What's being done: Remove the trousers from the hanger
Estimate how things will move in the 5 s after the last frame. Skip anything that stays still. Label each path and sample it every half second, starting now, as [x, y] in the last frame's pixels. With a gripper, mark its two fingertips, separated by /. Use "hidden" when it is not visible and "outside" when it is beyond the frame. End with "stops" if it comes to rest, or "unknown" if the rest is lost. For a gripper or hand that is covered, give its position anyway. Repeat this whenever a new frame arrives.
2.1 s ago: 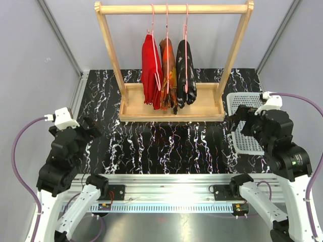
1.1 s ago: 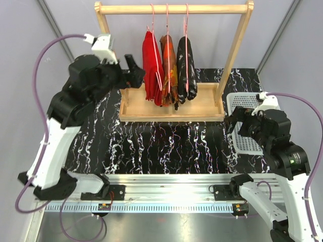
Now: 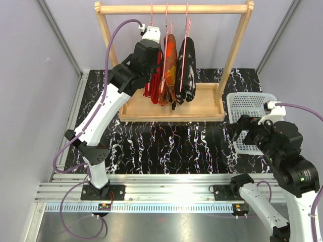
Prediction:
red trousers: [152, 69] [151, 70] [148, 69] [144, 61] [128, 74] [121, 94] [122, 101] [126, 102] [127, 101] [134, 99] [128, 101]
pink wire hanger: [152, 50] [148, 50] [143, 47] [131, 46] [110, 62] [104, 78] [104, 84] [107, 85] [110, 84] [112, 88] [110, 100]
robot's left gripper: [145, 61]/[150, 62] [145, 60]/[146, 60] [140, 54]/[140, 54] [137, 48]/[137, 48] [108, 66]/[108, 66] [103, 93]/[104, 93] [104, 94]/[104, 94] [107, 92]/[108, 92] [109, 92]/[109, 91] [110, 99]/[111, 99] [106, 108]/[107, 108]
robot's right gripper: [228, 125]/[247, 126] [225, 127]/[244, 127] [223, 126]/[242, 126] [213, 121]/[228, 116] [166, 98]/[176, 90] [112, 123]/[129, 105] [113, 116]/[131, 103] [115, 110]/[131, 98] [121, 101]/[121, 100] [128, 97]/[129, 96] [129, 76]/[129, 76]

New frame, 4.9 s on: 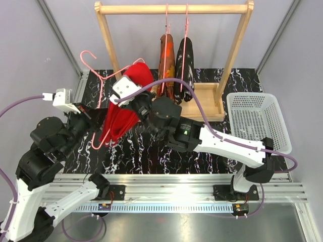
red trousers: [127, 103] [134, 84] [197, 76] [239, 92] [261, 114] [279, 134] [268, 131] [261, 116] [261, 100] [273, 86] [273, 77]
pink wire hanger: [111, 98] [105, 110] [104, 113] [108, 114] [114, 115] [120, 116] [124, 120] stops
white perforated plastic basket: [258, 123] [258, 123] [258, 123] [258, 123] [258, 123] [258, 123] [255, 118] [251, 106] [248, 94] stops
robot's left gripper: [107, 108]/[108, 108] [107, 119]/[108, 119] [102, 122]/[102, 122] [102, 124]/[103, 124] [107, 123]/[107, 123] [115, 127]/[115, 127] [117, 131]/[117, 131] stops
robot's right gripper: [128, 80]/[129, 79] [140, 56]/[140, 55] [213, 37]/[214, 36] [248, 56]/[248, 56] [287, 80]/[288, 80] [284, 112]/[285, 112] [269, 104]/[269, 104] [263, 89]/[263, 89] [266, 76]/[266, 76] [284, 59]/[285, 59] [280, 53]/[280, 53]

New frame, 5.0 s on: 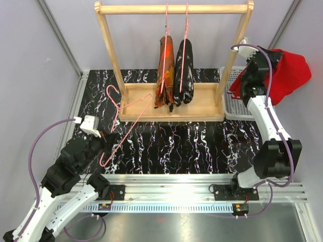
red trousers: [274, 77] [266, 87] [259, 92] [247, 91] [243, 92] [242, 92] [242, 93] [246, 94] [246, 96] stops
pink wire hanger: [123, 122] [124, 122] [124, 122] [124, 122] [124, 122] [125, 122] [125, 123] [125, 123] [125, 123] [124, 120] [121, 104]
robot's left gripper: [117, 133]/[117, 133] [118, 133]/[118, 133] [118, 133]/[118, 133] [118, 133]/[118, 133] [118, 133]/[118, 133] [118, 133]/[118, 133] [119, 133]/[119, 133] [119, 133]/[120, 134] [119, 133]/[120, 134] [119, 133]/[119, 134] [114, 113]/[114, 114]
robot's right gripper: [281, 53]/[281, 52] [275, 59]/[275, 59] [269, 72]/[270, 71] [252, 78]/[254, 77] [238, 86]/[256, 87] [239, 82]/[249, 89] [229, 89]/[244, 93] [231, 95]/[246, 98] [245, 82]/[260, 90] [231, 94]/[246, 99] [233, 95]/[248, 100]

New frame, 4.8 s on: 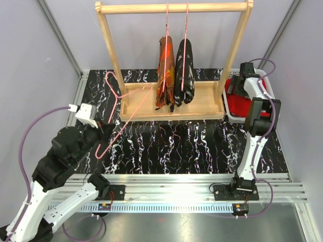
orange camouflage trousers: [166, 73] [166, 71] [166, 72] [166, 72] [166, 71] [166, 72] [166, 70] [166, 70] [166, 71] [163, 73] [159, 73]
pink wire hanger: [121, 111] [121, 94] [120, 69] [119, 45] [123, 40] [127, 45] stops
pink wire hanger: [166, 50] [166, 49] [166, 49] [166, 49] [166, 49] [166, 49] [166, 49] [166, 49] [166, 48] [163, 47] [154, 44]
robot's left gripper: [115, 124]/[115, 124] [114, 103]/[114, 103] [117, 84]/[117, 84] [116, 50]/[117, 50] [120, 57]/[121, 57] [113, 55]/[132, 55] [128, 57]/[152, 60] [160, 62]/[174, 65] [162, 64]/[163, 64] [158, 61]/[158, 61] [153, 55]/[154, 55]
robot's right gripper: [233, 96]/[248, 100] [243, 80]/[258, 87] [239, 78]/[256, 86] [230, 111]/[245, 110] [226, 120]/[241, 117] [228, 118]/[243, 117] [230, 117]/[246, 116] [227, 120]/[242, 118] [225, 121]/[240, 119] [223, 122]/[238, 118] [214, 114]/[227, 106]

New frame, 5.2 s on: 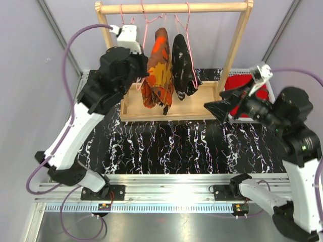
orange camouflage trousers: [157, 73] [132, 86] [140, 92] [142, 95] [142, 94] [140, 92] [142, 90] [151, 89] [153, 92] [157, 95] [168, 88]
black and white patterned trousers: [185, 68] [181, 76] [184, 72] [184, 73] [183, 74] [184, 72] [182, 73] [184, 72] stops
pink wire hanger: [150, 43] [120, 59] [127, 64] [129, 67] [128, 66] [126, 65] [126, 63] [131, 65] [135, 71] [139, 75] [140, 86]
robot's left gripper: [146, 57]/[146, 57] [125, 75]/[126, 75] [128, 82]/[129, 82] [131, 83]/[131, 83] [132, 83]/[132, 83] [133, 82]/[133, 82] [132, 80]/[132, 80] [135, 80]/[136, 80] [137, 87]/[138, 87] [141, 96]/[141, 96] [138, 103]/[139, 103]
robot's right gripper: [205, 103]/[220, 93] [162, 107]/[176, 88] [134, 116]/[152, 100] [141, 116]/[158, 101] [140, 119]/[157, 104] [136, 109]/[155, 97] [137, 91]/[149, 83] [145, 87]/[146, 86] [152, 88]/[153, 87] [161, 75]/[163, 74] [161, 52]/[162, 51]

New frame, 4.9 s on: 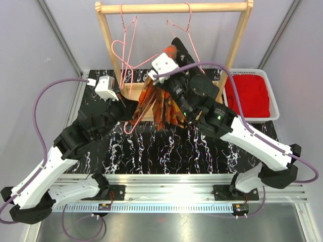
orange camouflage trousers: [161, 91] [195, 76] [225, 69] [242, 80] [259, 91] [268, 97] [259, 92] [251, 93] [247, 94] stops
pink wire hanger: [140, 85] [140, 92] [140, 100] [140, 106] [141, 113] [139, 117] [140, 117] [143, 118] [144, 118] [143, 113] [141, 108]
robot's left gripper: [137, 102]/[138, 102] [139, 114]/[140, 114] [135, 116]/[136, 116] [134, 119]/[134, 119] [134, 125]/[134, 125] [132, 132]/[133, 132] [134, 133]/[135, 133] [137, 133]/[137, 133] [137, 133]/[137, 133] [136, 130]/[136, 130] [134, 125]/[134, 125]
robot's right gripper: [161, 61]/[163, 60] [188, 14]/[190, 13] [247, 23]/[249, 23] [283, 57]/[284, 57] [298, 82]/[300, 82] [279, 74]/[280, 74] [266, 65]/[267, 65] [250, 72]/[251, 71] [245, 79]/[262, 80] [244, 81]/[259, 88] [235, 98]/[251, 102]

